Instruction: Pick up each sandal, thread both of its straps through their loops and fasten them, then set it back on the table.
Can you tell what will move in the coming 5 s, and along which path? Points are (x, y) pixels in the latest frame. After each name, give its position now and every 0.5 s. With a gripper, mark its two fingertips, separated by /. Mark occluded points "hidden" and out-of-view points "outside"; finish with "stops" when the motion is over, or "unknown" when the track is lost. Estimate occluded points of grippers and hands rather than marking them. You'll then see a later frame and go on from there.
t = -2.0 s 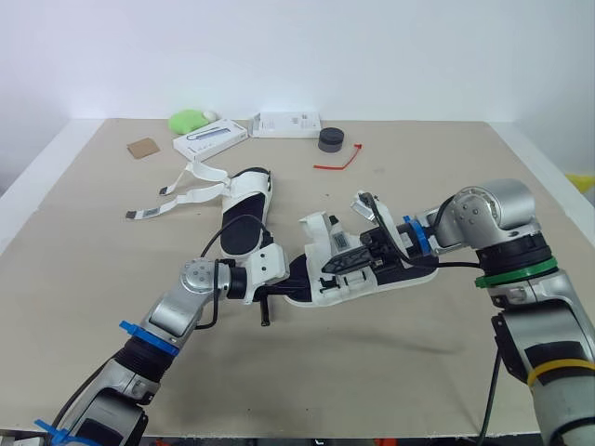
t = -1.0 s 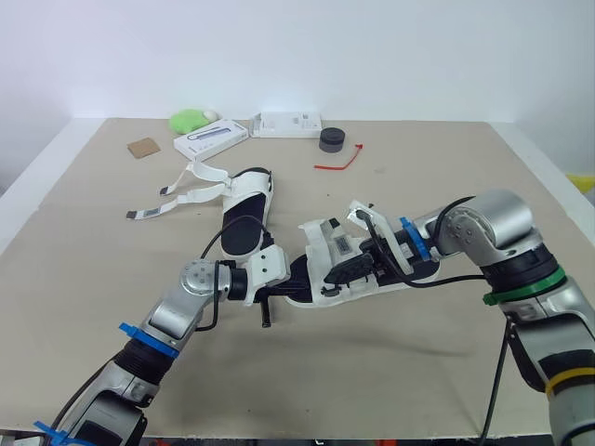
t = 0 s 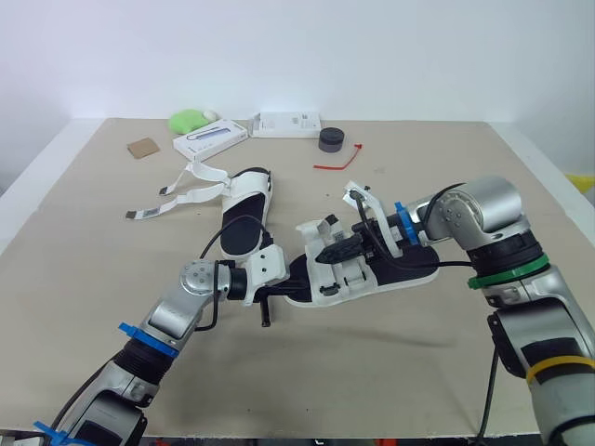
right gripper: (315, 258)/(318, 261) (317, 268)/(320, 271) (319, 278)/(322, 281) (320, 280)/(323, 283) (320, 281)/(323, 284) (320, 282)/(324, 285) (337, 287)/(342, 307) (351, 294)/(353, 326) (350, 308)/(339, 335) (345, 323)/(339, 342) (341, 338)/(339, 350)

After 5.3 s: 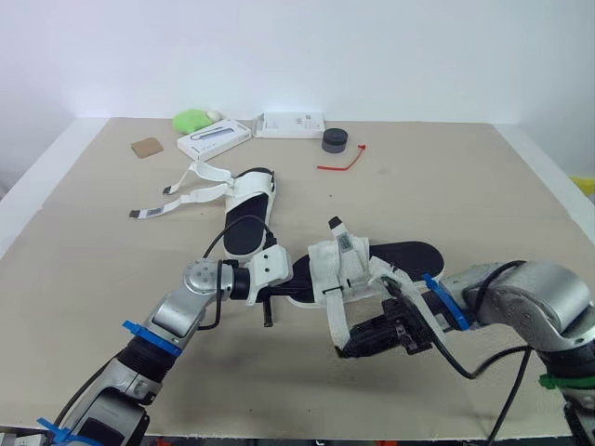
black and white sandal: (358, 270) (358, 270) (358, 270) (358, 270) (358, 270) (358, 270) (358, 270) (360, 269) (367, 278) stops
right gripper: (338, 348)/(338, 354) (333, 277)/(349, 329) (324, 314)/(344, 334) (334, 306)/(352, 323) (324, 299)/(337, 313) (315, 292)/(321, 302) (305, 285)/(306, 292) (310, 287)/(311, 292) (310, 258)/(311, 262) (316, 246)/(317, 249) (316, 245)/(317, 248)

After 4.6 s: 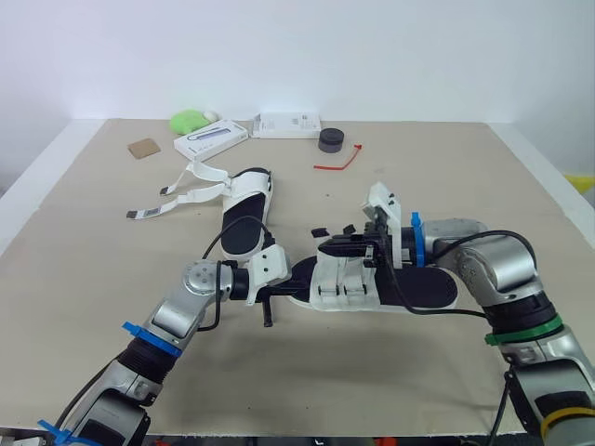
black and white sandal: (369, 282) (369, 282) (368, 283) (368, 283) (368, 284) (367, 285) (367, 287) (368, 287) (366, 286) (382, 270) (409, 243)
left gripper: (307, 287)/(305, 294) (307, 287)/(305, 294) (307, 287)/(305, 294) (307, 287)/(305, 294) (306, 285)/(305, 293) (305, 277)/(307, 291) (304, 268)/(308, 290) (292, 254)/(301, 297) (284, 252)/(292, 302) (284, 248)/(294, 300) (289, 244)/(301, 294)
right gripper: (318, 245)/(319, 249) (316, 244)/(317, 248) (324, 246)/(325, 251) (336, 220)/(320, 248) (330, 187)/(319, 220) (349, 188)/(337, 222) (369, 189)/(355, 224) (391, 207)/(380, 243) (372, 236)/(371, 264) (384, 236)/(389, 258) (417, 218)/(424, 233)

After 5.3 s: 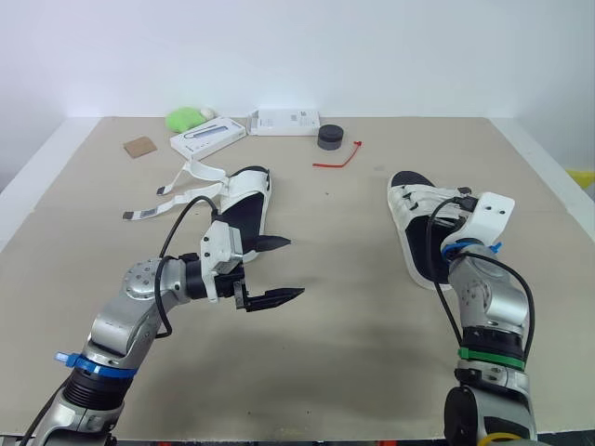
black and white sandal: (426, 228) (412, 233) (399, 238) (390, 241) (390, 241) (398, 239) (403, 238) stops
left gripper: (292, 242)/(306, 290) (289, 245)/(303, 293) (287, 248)/(301, 296) (286, 250)/(300, 299) (286, 250)/(300, 299) (286, 249)/(300, 297) (286, 248)/(300, 296) (283, 246)/(297, 292) (274, 237)/(294, 277) (249, 210)/(292, 227) (247, 196)/(291, 207)
right gripper: (437, 207)/(444, 218) (417, 212)/(413, 230) (398, 217)/(381, 241) (380, 231)/(361, 252) (383, 246)/(376, 253) (399, 232)/(395, 237) (410, 229)/(406, 233) (398, 232)/(389, 254) (373, 233)/(360, 273) (324, 222)/(324, 268) (320, 216)/(320, 262)

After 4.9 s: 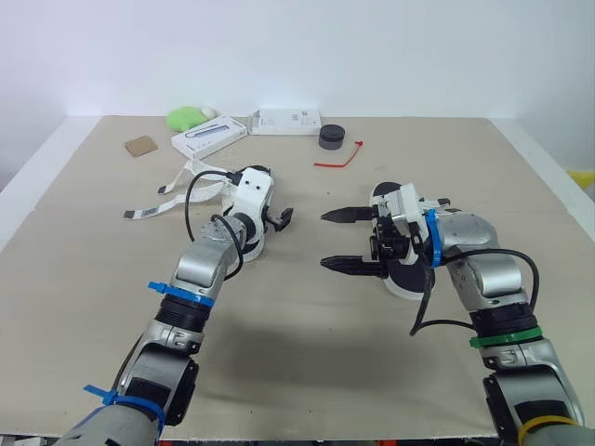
black and white sandal: (242, 210) (243, 209) (238, 207) (251, 265) (263, 292) stops
left gripper: (245, 196)/(293, 208) (252, 196)/(284, 203) (255, 199)/(262, 202) (257, 280)/(260, 285) (266, 316)/(269, 321) (259, 308)/(268, 336) (250, 285)/(260, 332) (251, 258)/(256, 306) (253, 245)/(265, 286) (246, 242)/(260, 264) (245, 241)/(262, 239)
right gripper: (320, 216)/(320, 262) (321, 215)/(319, 260) (322, 213)/(319, 255) (346, 210)/(341, 250) (349, 222)/(347, 266) (349, 224)/(347, 268) (345, 230)/(344, 269) (332, 264)/(334, 284) (318, 297)/(321, 302) stops

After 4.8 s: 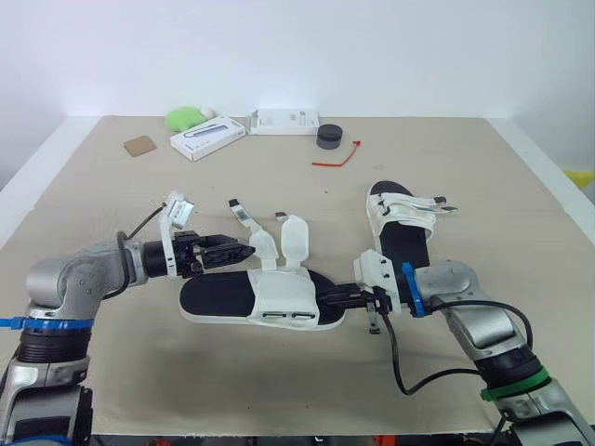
black and white sandal: (403, 238) (403, 238) (403, 238) (403, 238) (403, 238) (403, 238) (403, 238) (400, 237) (394, 236) (390, 235) (389, 235)
black and white sandal: (265, 292) (265, 290) (265, 290) (265, 290) (265, 290) (264, 291) (262, 292) (261, 293) (258, 294) (255, 294) (253, 294)
left gripper: (241, 242)/(256, 250) (251, 241)/(271, 223) (254, 230)/(271, 204) (255, 217)/(258, 213) (271, 195)/(275, 190) (277, 265)/(284, 257) (268, 303)/(281, 284) (257, 294)/(266, 311) (248, 306)/(254, 346) (251, 335)/(260, 372) (268, 330)/(280, 366)

